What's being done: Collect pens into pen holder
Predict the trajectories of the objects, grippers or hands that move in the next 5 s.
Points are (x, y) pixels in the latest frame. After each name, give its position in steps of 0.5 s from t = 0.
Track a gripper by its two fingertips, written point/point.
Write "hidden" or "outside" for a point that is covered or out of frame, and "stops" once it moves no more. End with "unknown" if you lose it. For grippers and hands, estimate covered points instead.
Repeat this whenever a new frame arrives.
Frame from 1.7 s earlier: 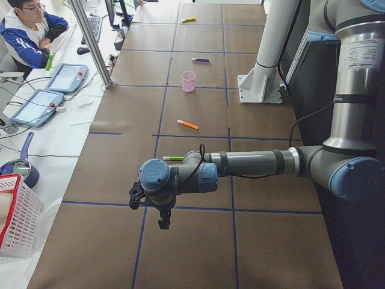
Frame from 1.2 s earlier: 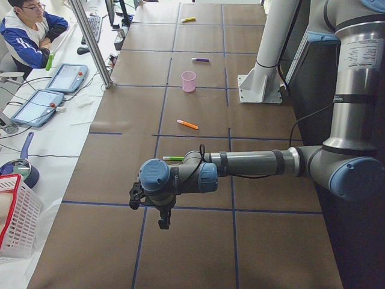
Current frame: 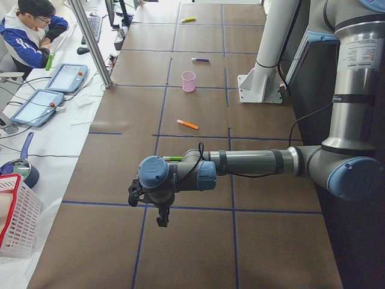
green marker pen: (176, 158) (176, 158) (176, 158) (176, 158) (176, 158) (176, 158) (176, 158) (176, 158) (175, 156) (173, 149) (162, 124)
robot's left gripper: (167, 222)/(170, 198) (158, 204)/(166, 183) (159, 176)/(167, 159) (159, 160)/(166, 146) (162, 160)/(167, 146) (163, 165)/(167, 152) (165, 166)/(169, 153) (166, 165)/(169, 154) (168, 161)/(168, 158) (166, 155)/(167, 152) (149, 125)/(151, 123)

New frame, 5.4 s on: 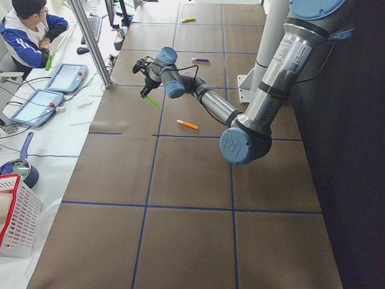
green marker pen: (152, 101) (166, 80) (181, 62) (183, 66) (185, 70) (187, 74) (187, 82) stops
robot's left gripper: (145, 92)/(147, 90) (163, 63)/(165, 62) (175, 54)/(177, 52) (175, 59)/(177, 58) (179, 62)/(181, 61) (180, 65)/(183, 63) (178, 68)/(187, 61) (175, 63)/(186, 55) (167, 55)/(178, 47) (161, 63)/(172, 55) (161, 78)/(171, 68)
robot's right gripper: (190, 2)/outside (190, 3)/outside (190, 3)/outside (190, 3)/outside (190, 3)/outside (190, 3)/outside (191, 3)/outside (191, 3)/outside (191, 10)/(190, 6) (192, 15)/(190, 10) (189, 19)/(186, 14)

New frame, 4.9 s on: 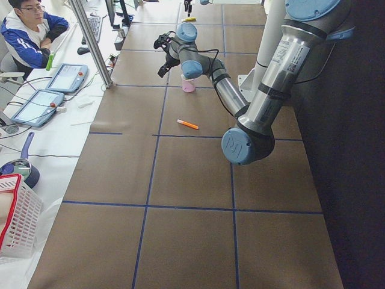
yellow marker pen: (188, 20) (188, 20) (188, 20) (188, 20) (188, 20) (186, 18) (184, 17) (179, 17) (172, 19) (168, 23) (173, 39)
robot's left gripper: (161, 76)/(171, 66) (161, 80)/(171, 70) (161, 80)/(171, 70) (161, 80)/(171, 70) (161, 82)/(172, 72) (161, 82)/(172, 72) (162, 82)/(172, 72) (164, 89)/(174, 79) (169, 102)/(178, 92) (172, 111)/(181, 100) (175, 113)/(184, 103)
robot's right gripper: (189, 17)/(186, 13) (188, 22)/(185, 18) (187, 24)/(184, 19) (187, 24)/(184, 19) (186, 24)/(185, 21) (186, 23)/(185, 22) (184, 22)/(183, 21) (175, 17)/(174, 16) (165, 13)/(165, 12) (160, 21)/(159, 20) (166, 42)/(165, 41)

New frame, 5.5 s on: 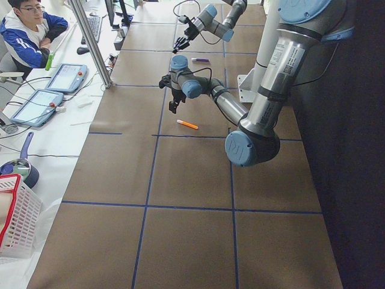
robot's left gripper: (175, 114)/(183, 104) (175, 114)/(183, 104) (175, 115)/(183, 105) (175, 115)/(183, 105) (175, 114)/(183, 104) (176, 114)/(183, 104) (179, 120)/(185, 110) (177, 125)/(184, 114) (177, 126)/(183, 116) stops
robot's right gripper: (174, 55)/(173, 54) (178, 62)/(177, 61) (181, 67)/(180, 66) (182, 70)/(180, 67) (185, 69)/(179, 64) (183, 65)/(179, 61) (181, 60)/(179, 56) (180, 52)/(179, 47) (178, 50)/(178, 45) stops

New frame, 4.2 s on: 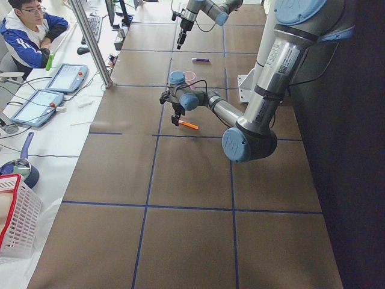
orange marker pen: (188, 125) (188, 125) (188, 125) (188, 124) (188, 123) (188, 123) (183, 109) (177, 95) (178, 84) (182, 77) (187, 69)
robot's left gripper: (177, 126)/(183, 116) (178, 126)/(183, 117) (178, 127)/(184, 118) (179, 127)/(184, 119) (180, 125)/(183, 121) (180, 123)/(182, 121) (179, 117)/(180, 115) (170, 95)/(172, 93) (166, 68)/(168, 67) (176, 62)/(178, 60) (181, 59)/(183, 58)
robot's right gripper: (178, 50)/(178, 45) (178, 49)/(178, 44) (178, 49)/(178, 44) (178, 49)/(178, 44) (178, 49)/(178, 44) (178, 49)/(178, 44) (178, 48)/(178, 43) (180, 46)/(182, 41) (185, 45)/(187, 39) (187, 46)/(189, 40) (188, 47)/(190, 41)

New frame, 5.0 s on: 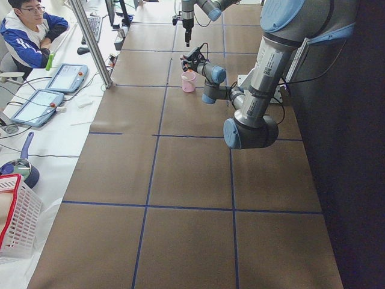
orange marker pen: (187, 68) (188, 74) (189, 79) (189, 82) stops
robot's left gripper: (181, 59)/(183, 58) (180, 63)/(182, 61) (180, 66)/(182, 64) (177, 68)/(186, 59) (172, 62)/(182, 53) (163, 71)/(173, 63) (155, 85)/(165, 76) (154, 88)/(165, 78) (154, 88)/(165, 79) (154, 88)/(165, 79) (152, 100)/(163, 90)
robot's right gripper: (188, 47)/(190, 41) (188, 48)/(190, 42) (188, 48)/(190, 42) (188, 48)/(189, 42) (190, 51)/(191, 45) (193, 61)/(195, 54) (194, 64)/(196, 58) (195, 64)/(197, 57) (195, 63)/(196, 59) (195, 62)/(195, 60) (191, 57)/(191, 56)

